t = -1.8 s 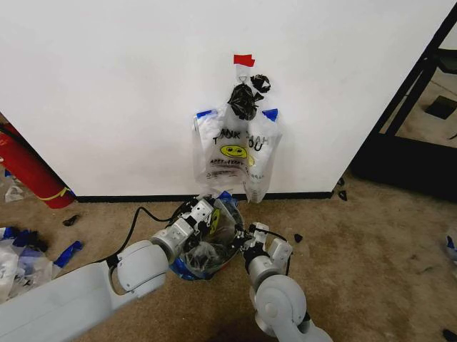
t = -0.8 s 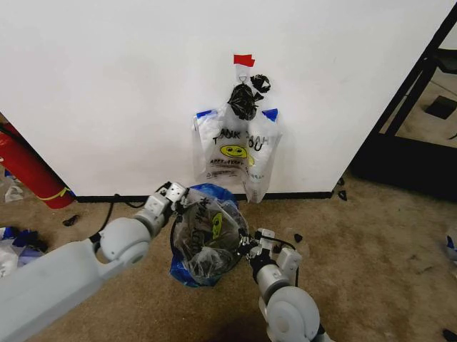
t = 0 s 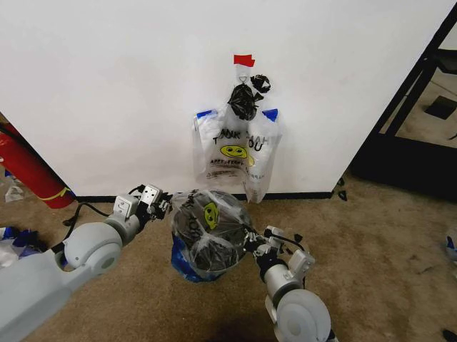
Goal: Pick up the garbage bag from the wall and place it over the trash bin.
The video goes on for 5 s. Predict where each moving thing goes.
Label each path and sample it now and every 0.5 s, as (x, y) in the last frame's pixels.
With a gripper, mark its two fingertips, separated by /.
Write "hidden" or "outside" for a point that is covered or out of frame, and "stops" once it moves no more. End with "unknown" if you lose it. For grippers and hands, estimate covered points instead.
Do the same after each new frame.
translucent smiley-face plastic bag: (210, 234) (224, 229) (237, 225) (242, 223) (243, 223) (241, 221) (239, 219) (236, 217) stops
red trash bin with dark rim: (213, 237) (228, 229) (241, 226) (246, 224) (246, 224) (245, 224) (243, 223) stops
robot's left gripper: (168, 194)/(169, 195) (178, 190)/(197, 194) (179, 211)/(202, 207) (188, 222)/(209, 218) (202, 225)/(212, 224) (204, 226)/(204, 226) (191, 227)/(191, 227) (187, 232)/(187, 232) (185, 229)/(186, 229) (171, 227)/(185, 227) (176, 203)/(196, 205)
robot's right gripper: (244, 224)/(244, 224) (258, 223)/(258, 223) (274, 222)/(274, 222) (276, 223)/(276, 222) (276, 222)/(275, 221) (275, 221)/(275, 221) (276, 220)/(275, 219) (274, 220)/(274, 220) (271, 223)/(271, 223) (274, 223)/(274, 223) (276, 220)/(276, 220)

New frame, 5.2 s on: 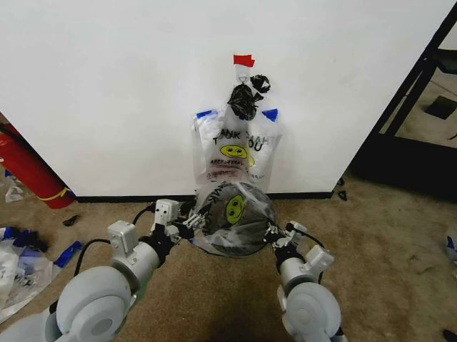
translucent smiley-face plastic bag: (233, 219) (231, 219) (231, 220) (230, 220) (230, 221) (230, 221) (226, 222) (224, 223) stops
red trash bin with dark rim: (238, 221) (235, 220) (233, 220) (233, 221) (232, 222) (232, 222) (229, 223) stops
robot's left gripper: (194, 202)/(208, 205) (214, 214)/(214, 214) (234, 216)/(234, 216) (234, 219)/(234, 219) (240, 220)/(240, 220) (238, 220)/(238, 220) (236, 220)/(236, 220) (238, 222)/(238, 223) (239, 225)/(239, 225) (241, 219)/(241, 219) (244, 222)/(244, 222)

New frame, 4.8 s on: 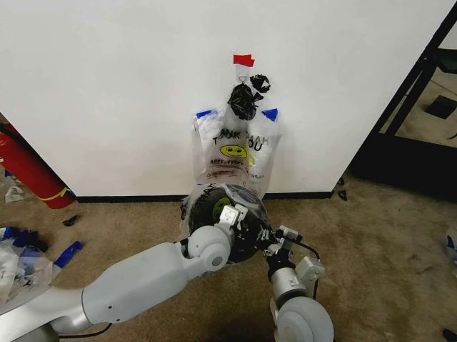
translucent smiley-face plastic bag: (224, 225) (219, 225) (221, 225) (221, 225) (221, 226) (222, 227) (224, 226) (223, 227) (220, 231) (217, 236) (217, 239)
red trash bin with dark rim: (228, 225) (224, 226) (226, 225) (227, 225) (226, 227) (226, 227) (228, 225) (227, 227) (225, 232) (224, 238) (223, 243)
robot's left gripper: (244, 220)/(244, 220) (238, 214)/(238, 214) (233, 213)/(234, 213) (231, 217)/(231, 217) (233, 218)/(233, 218) (234, 232)/(234, 232) (236, 226)/(236, 226) (233, 219)/(233, 219) (201, 203)/(201, 203) (141, 212)/(155, 210) (126, 220)/(157, 213)
robot's right gripper: (262, 220)/(262, 219) (259, 220)/(259, 220) (261, 219)/(260, 219) (260, 221)/(259, 221) (261, 220)/(261, 220) (260, 220)/(260, 220) (262, 221)/(261, 220) (261, 222)/(260, 222) (257, 229)/(257, 229) (254, 233)/(253, 233) (257, 240)/(250, 234)

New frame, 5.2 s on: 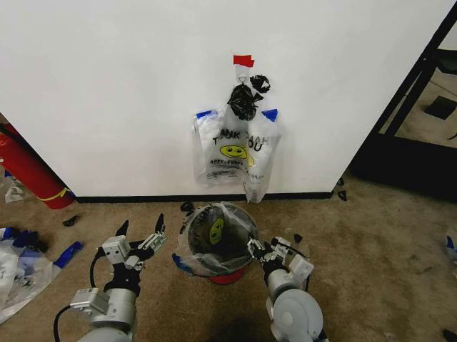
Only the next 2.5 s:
robot's left gripper: (129, 221)/(160, 215) (132, 221)/(164, 215) (137, 222)/(170, 220) (139, 226)/(174, 226) stops
robot's right gripper: (263, 242)/(251, 235) (273, 233)/(248, 229) (333, 226)/(295, 226) (364, 230)/(318, 227) (365, 235)/(320, 229) (365, 236)/(320, 230)

